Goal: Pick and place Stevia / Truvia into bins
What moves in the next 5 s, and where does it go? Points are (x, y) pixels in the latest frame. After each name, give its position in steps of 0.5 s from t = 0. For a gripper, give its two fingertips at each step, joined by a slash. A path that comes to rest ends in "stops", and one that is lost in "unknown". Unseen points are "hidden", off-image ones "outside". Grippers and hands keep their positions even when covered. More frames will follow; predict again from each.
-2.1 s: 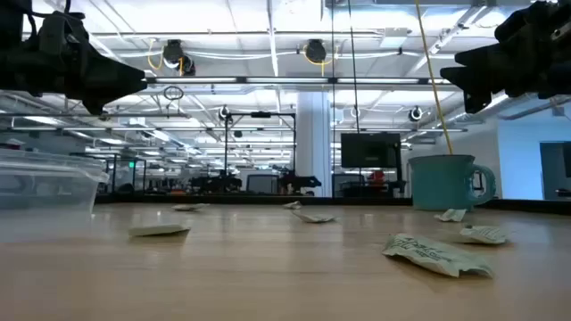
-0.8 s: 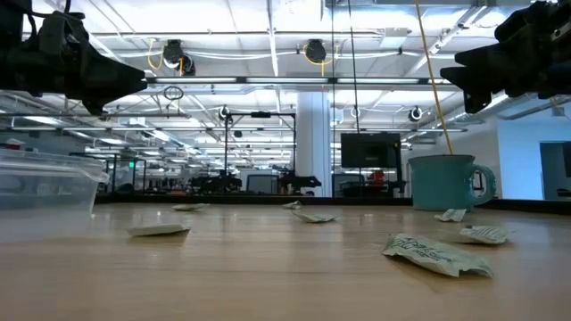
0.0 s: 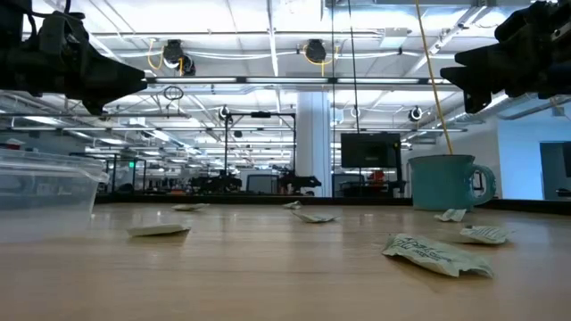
pale sweetener packet: (190, 207) (190, 207) (190, 207) (190, 207) (190, 207) (190, 207) (189, 207) (186, 207) (48, 80) hidden hidden
robot's left gripper: (146, 86)/(143, 78) (146, 86)/(144, 78) (146, 83)/(146, 77) (143, 74)/(145, 68) (158, 145)/(159, 142) (193, 179)/(191, 182) (196, 203)/(195, 210) (198, 207)/(197, 208) (58, 67)/(58, 67) (39, 156)/(24, 152) (174, 54)/(164, 52)
robot's right gripper: (457, 74)/(444, 86) (457, 74)/(444, 86) (457, 73)/(444, 87) (468, 89)/(452, 102) (463, 51)/(446, 66) (458, 48)/(442, 64) (457, 51)/(441, 64) (457, 40)/(442, 53) (457, 42)/(442, 55) (458, 35)/(442, 48) (425, 66)/(419, 76)

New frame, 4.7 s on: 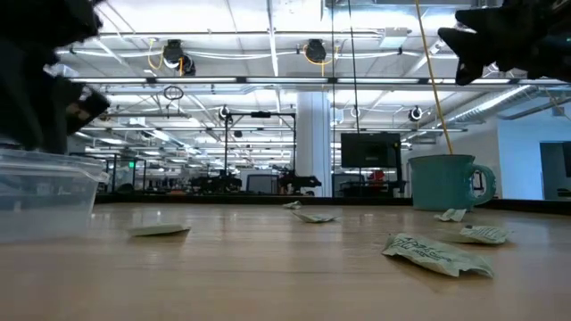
green and white sweetener packet: (293, 205) (293, 205) (293, 205) (293, 205) (292, 205) (291, 205) (290, 205) (274, 188) (177, 129) (37, 141) (13, 208)
robot's left gripper: (63, 150)/(40, 144) (204, 76)/(199, 76) (249, 134)/(248, 136) (291, 174)/(296, 175) (289, 197)/(306, 203) (287, 195)/(303, 197) (282, 208)/(295, 208) (286, 206)/(287, 206) (177, 115)/(176, 114) (8, 137)/outside (49, 146)/(36, 142)
robot's right gripper: (455, 32)/(440, 46) (404, 78)/(401, 88) (351, 105)/(351, 106) (344, 94)/(345, 95) (346, 93)/(346, 94) (349, 92)/(349, 94) (349, 92)/(349, 94) (349, 93)/(349, 94) (351, 96)/(350, 97) (347, 87)/(347, 89) (344, 77)/(342, 80)

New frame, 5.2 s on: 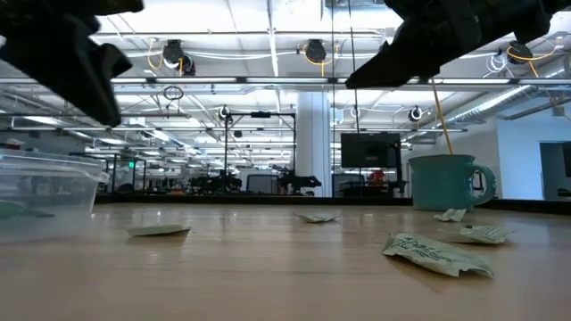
pale green sweetener packet: (451, 215) (451, 215) (450, 215) (448, 214) (447, 214) (448, 214) (450, 215) (450, 215) (448, 215) (446, 214) (418, 177)
robot's left gripper: (118, 125)/(110, 123) (182, 141)/(176, 142) (198, 143)/(191, 145) (206, 137)/(200, 139) (213, 138)/(208, 139) (213, 138)/(209, 139) (213, 138)/(209, 139) (213, 137)/(209, 139) (214, 137)/(209, 139) (214, 137)/(209, 139) (213, 131)/(208, 132)
robot's right gripper: (347, 74)/(343, 80) (409, 158)/(405, 159) (465, 205)/(456, 203) (461, 217)/(451, 210) (439, 197)/(429, 193) (446, 220)/(438, 215) (432, 208)/(432, 208) (431, 207)/(426, 204) (430, 222)/(421, 215) (427, 225)/(423, 222) (382, 175)/(382, 175)

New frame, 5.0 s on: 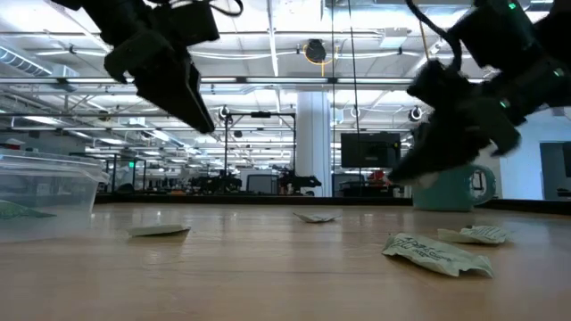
pale green sweetener packet: (418, 177) (261, 101) (125, 126) (63, 160) (28, 204) (21, 213) stops
robot's left gripper: (213, 131)/(208, 132) (209, 63)/(211, 61) (202, 44)/(205, 40) (202, 45)/(204, 41) (200, 47)/(202, 43) (195, 54)/(188, 42) (204, 118)/(191, 118) (199, 166)/(170, 167) (201, 198)/(173, 199) (184, 222)/(154, 222) (186, 228)/(174, 229)
robot's right gripper: (382, 175)/(382, 175) (233, 81)/(233, 81) (60, 44)/(61, 45) (28, 123)/(36, 126) (33, 24)/(51, 38) (227, 86)/(224, 96) (357, 159)/(354, 156) (397, 112)/(396, 110) (391, 128)/(390, 129) (383, 86)/(381, 90) (381, 81)/(379, 86)

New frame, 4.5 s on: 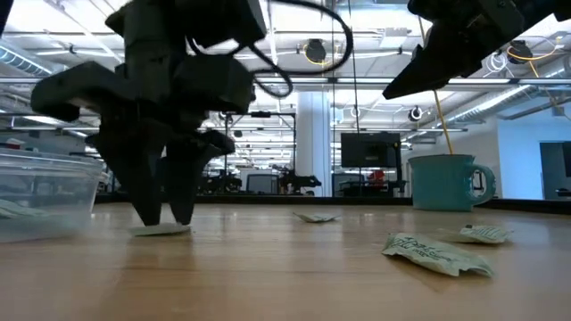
pale green sweetener packet: (160, 229) hidden hidden hidden (37, 221) stops
robot's left gripper: (184, 222)/(154, 222) (186, 228)/(174, 229) (134, 107)/(131, 105) (13, 140)/outside (166, 101)/(146, 100) (282, 155)/(270, 166) (304, 209)/(298, 223) (298, 207)/(298, 208) (285, 143)/(284, 144) (306, 201)/(302, 217) (307, 210)/(305, 217)
robot's right gripper: (383, 86)/(381, 90) (381, 81)/(379, 86) (381, 82)/(379, 86) (387, 96)/(385, 101) (369, 59)/(368, 66) (371, 63)/(369, 70) stops

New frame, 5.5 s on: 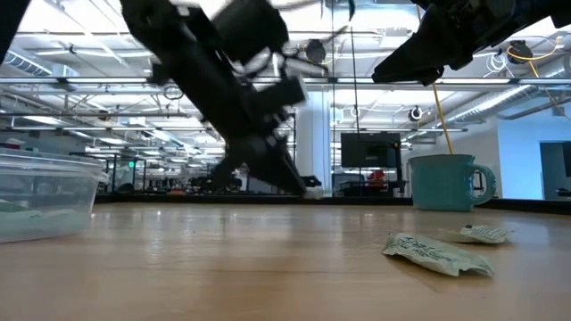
pale green sweetener packet: (313, 193) (131, 66) hidden hidden hidden hidden hidden hidden hidden hidden hidden
robot's left gripper: (304, 192)/(304, 192) (111, 59)/(111, 59) outside outside (98, 93)/(81, 91) (135, 105)/(124, 106) (155, 113)/(148, 114) (165, 115)/(158, 117) stops
robot's right gripper: (372, 67)/(370, 73) (372, 67)/(370, 73) (373, 69)/(371, 74) (373, 69)/(371, 74) (386, 68)/(380, 73) outside outside outside outside outside outside

